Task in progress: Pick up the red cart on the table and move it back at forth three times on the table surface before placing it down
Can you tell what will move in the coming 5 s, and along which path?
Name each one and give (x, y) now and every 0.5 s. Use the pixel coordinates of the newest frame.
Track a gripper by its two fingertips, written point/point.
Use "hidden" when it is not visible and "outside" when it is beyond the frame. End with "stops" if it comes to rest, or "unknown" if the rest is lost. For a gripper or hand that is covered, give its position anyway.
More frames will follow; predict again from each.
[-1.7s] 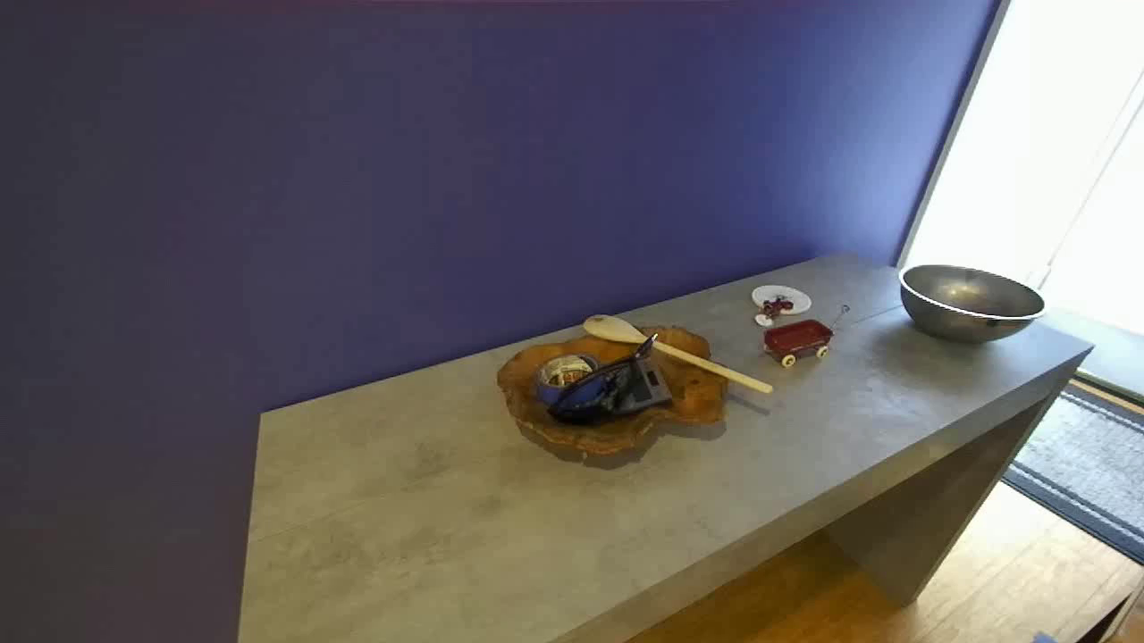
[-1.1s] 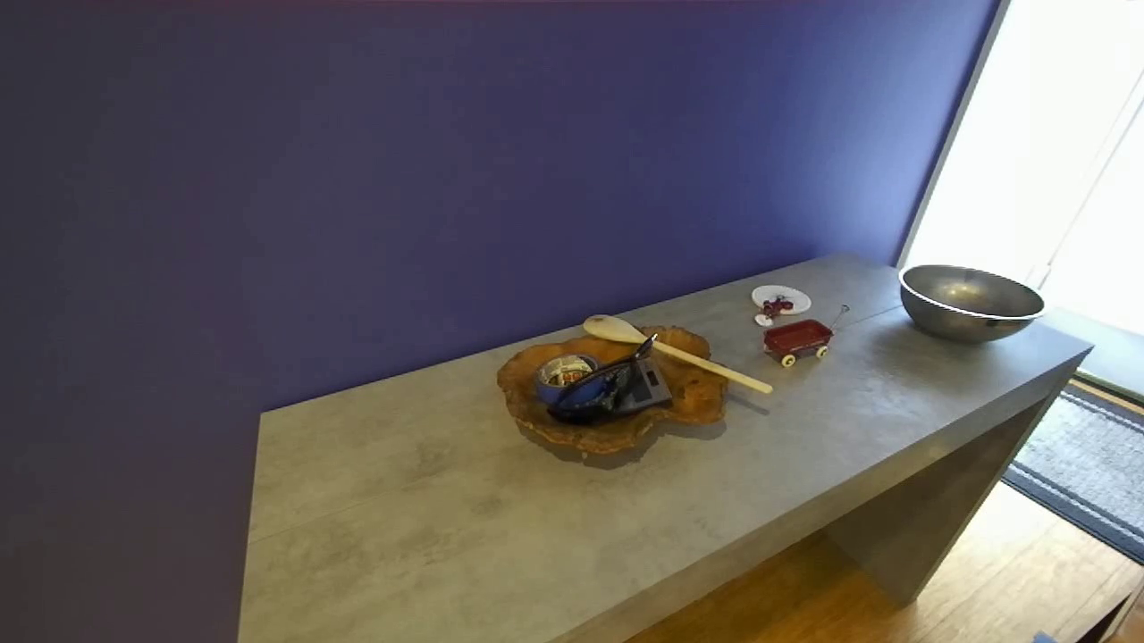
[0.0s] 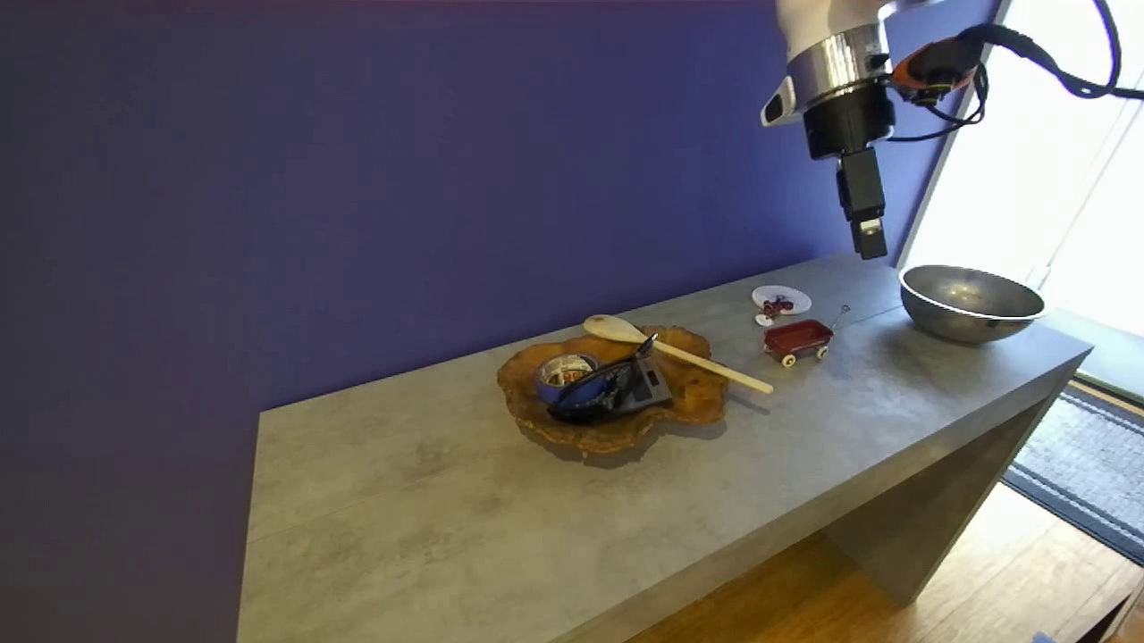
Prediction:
gripper: (868, 248)/(874, 254) (852, 251)/(865, 258) (798, 269)/(824, 289) (790, 274)/(817, 297) (784, 283)/(818, 309) (783, 303)/(820, 331) (773, 313)/(810, 342) (766, 318)/(804, 347) (767, 325)/(799, 350) (771, 331)/(793, 349) (769, 317)/(792, 335)

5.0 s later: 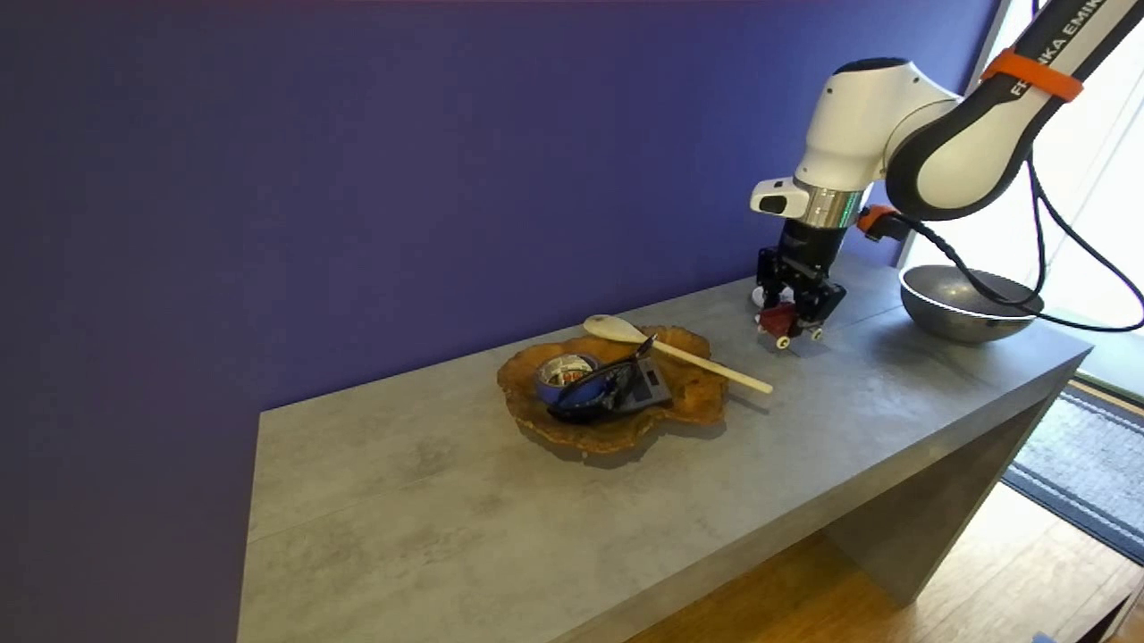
red toy cart: (792, 321) (822, 348) (824, 360) (823, 368) (822, 372) (818, 382) (806, 381) (809, 367) (815, 361) (818, 368) (815, 381)
gripper: (769, 317)/(792, 335) (797, 342)/(826, 361) (798, 358)/(827, 381) (797, 360)/(825, 384) (797, 362)/(825, 385) (792, 375)/(820, 398) (777, 375)/(805, 399) (783, 362)/(810, 383) (794, 363)/(821, 383) (793, 366)/(821, 386) (787, 394)/(820, 413)

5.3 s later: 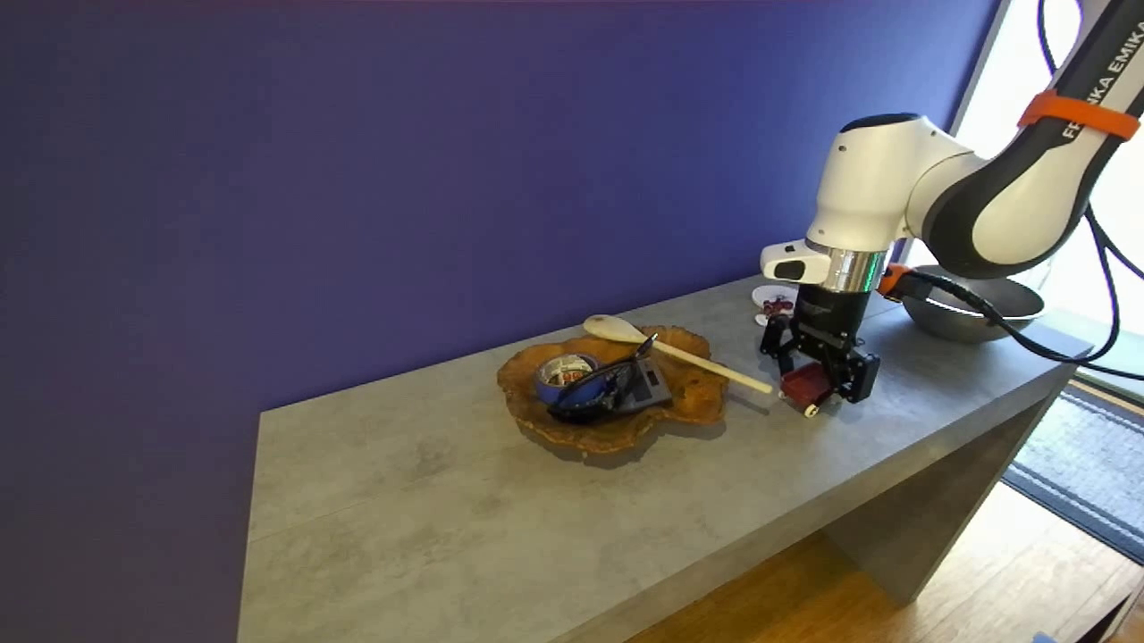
red toy cart: (813, 386) (816, 373) (833, 363) (845, 359) (842, 374) (833, 393) (831, 392) (841, 376) (858, 363) (865, 358) (858, 372)
gripper: (786, 391)/(818, 410) (791, 379)/(821, 397) (809, 370)/(838, 387) (827, 365)/(856, 381) (819, 377)/(850, 394) (807, 404)/(843, 421) (805, 402)/(840, 419) (816, 384)/(849, 400) (833, 372)/(865, 387) (839, 368)/(872, 382) (830, 382)/(866, 397)

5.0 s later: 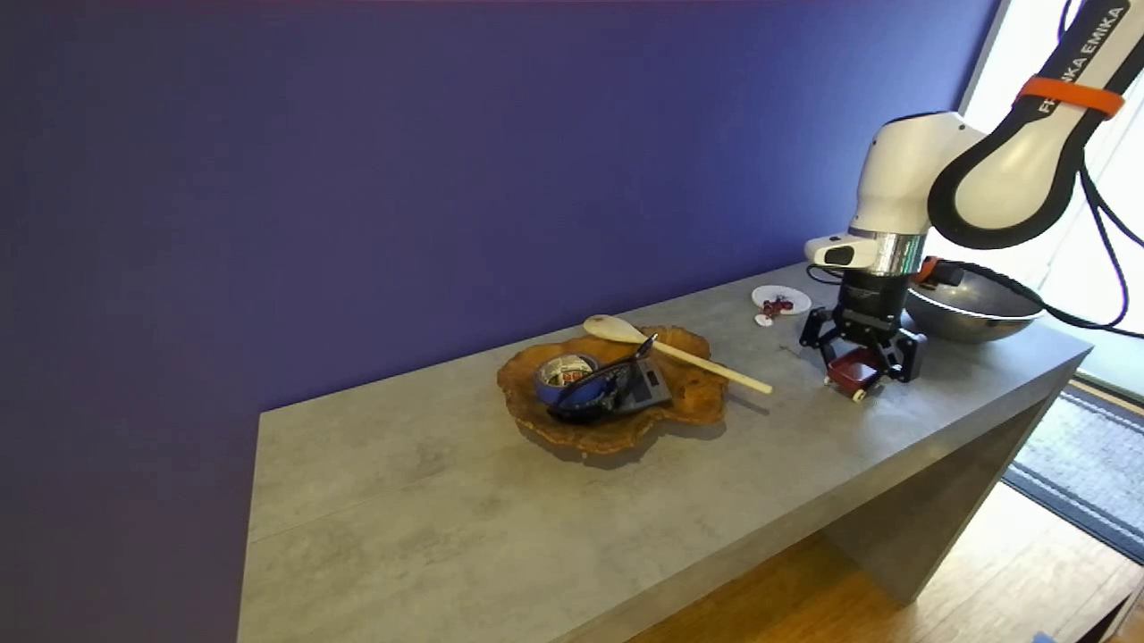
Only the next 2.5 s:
red toy cart: (858, 372) (848, 379) (832, 386) stops
gripper: (830, 382)/(866, 397) (829, 389)/(872, 405) (830, 386)/(893, 410) (838, 351)/(898, 378) (853, 301)/(903, 331) (882, 256)/(908, 283)

